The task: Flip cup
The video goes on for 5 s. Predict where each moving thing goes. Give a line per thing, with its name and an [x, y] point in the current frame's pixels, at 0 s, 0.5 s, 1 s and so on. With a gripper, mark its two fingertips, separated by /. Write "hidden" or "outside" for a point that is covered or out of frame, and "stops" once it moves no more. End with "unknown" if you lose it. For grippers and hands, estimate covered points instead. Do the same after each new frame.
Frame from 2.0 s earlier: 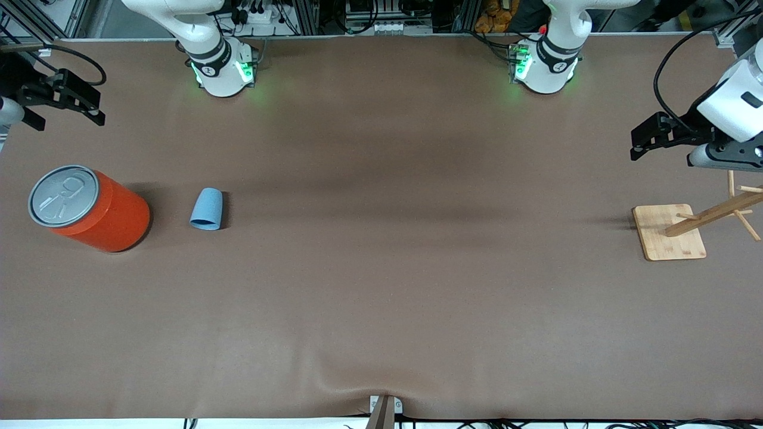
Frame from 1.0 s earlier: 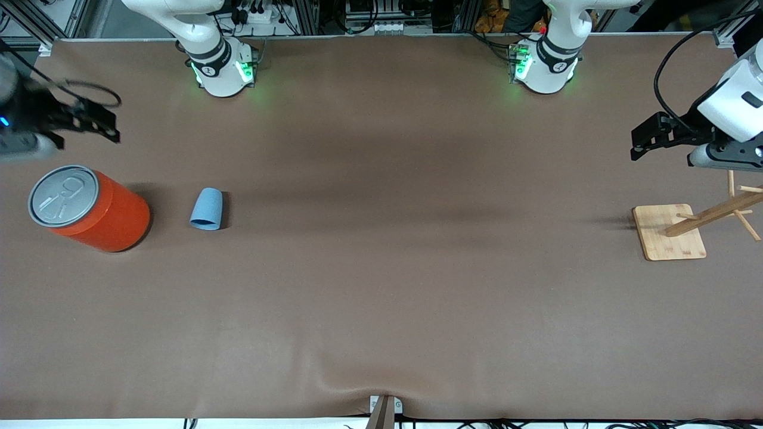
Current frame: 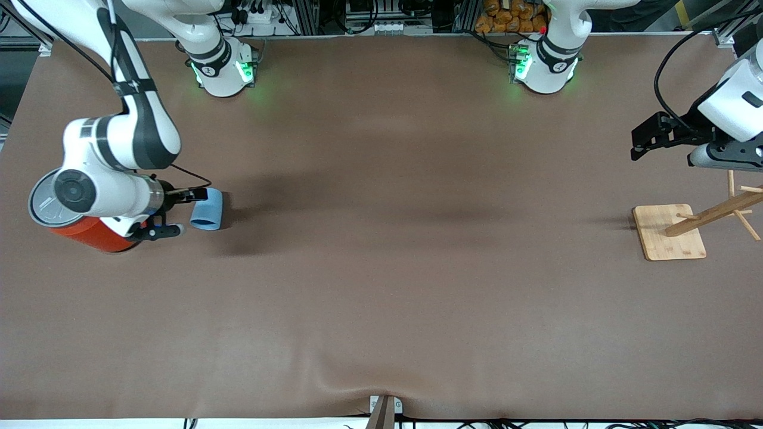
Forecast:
light blue cup: [207, 210] [207, 210] [210, 213] [217, 220] [224, 227] [272, 227] [332, 224] [392, 221] [396, 218] stops
robot's left gripper: [634, 157]/[686, 161] [634, 157]/[686, 161] [634, 157]/[686, 161] [634, 157]/[686, 161] [634, 157]/[686, 161] [635, 157]/[687, 161] [635, 157]/[687, 161] [635, 157]/[687, 161] [635, 157]/[687, 161] [634, 160]/[686, 164] [597, 187]/[638, 196]
robot's right gripper: [169, 200]/[203, 196] [181, 202]/[212, 196] [187, 206]/[217, 201] [190, 212]/[216, 205] [197, 223]/[221, 214] [287, 242]/[309, 223] [376, 243]/[383, 217] [395, 231]/[394, 207] [397, 229]/[395, 205] [397, 232]/[395, 204] [390, 232]/[389, 203]

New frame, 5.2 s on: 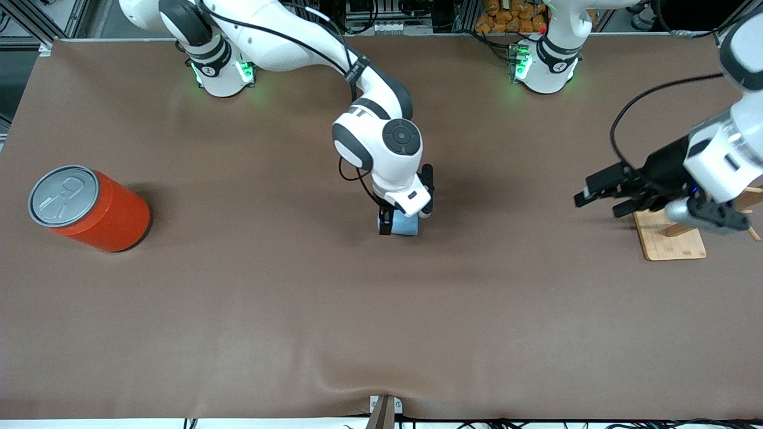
light blue cup: [398, 218] [398, 218] [398, 218] [398, 218] [399, 217] [403, 213] [430, 225] [466, 250] hidden hidden [535, 272]
robot's left gripper: [577, 203]/[612, 212] [480, 232]/[510, 234] [412, 225]/[439, 225] [397, 225]/[421, 219] [391, 218]/[415, 213] [393, 219]/[407, 216] [406, 226]/[409, 225] [497, 263]/[499, 263] [527, 276]/[529, 276] [514, 281]/[533, 277] [549, 264]/[589, 260]
robot's right gripper: [383, 230]/[385, 199] [298, 260]/[317, 224] [167, 279]/[201, 242] [83, 251]/[124, 222] [44, 171]/[90, 163] [56, 137]/[99, 140] [45, 132]/[91, 136] [42, 132]/[88, 137] [41, 134]/[89, 134] stops

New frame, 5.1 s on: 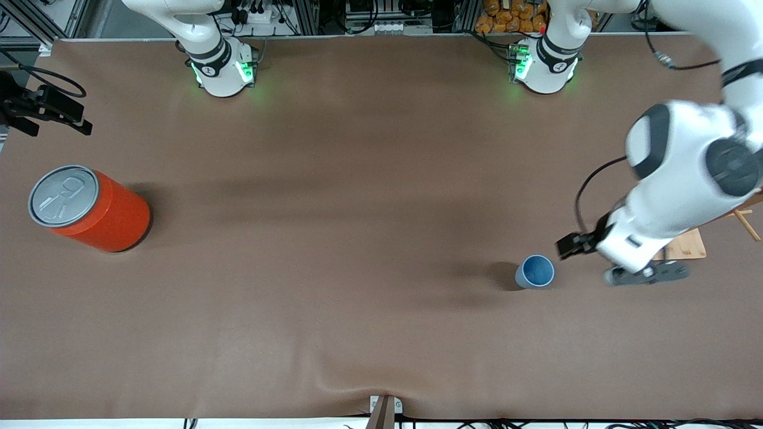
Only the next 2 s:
robot's left gripper: [563, 255]/[604, 251] [620, 161]/[668, 166] [653, 119]/[707, 128] [658, 119]/[712, 126] [658, 126]/[711, 132]

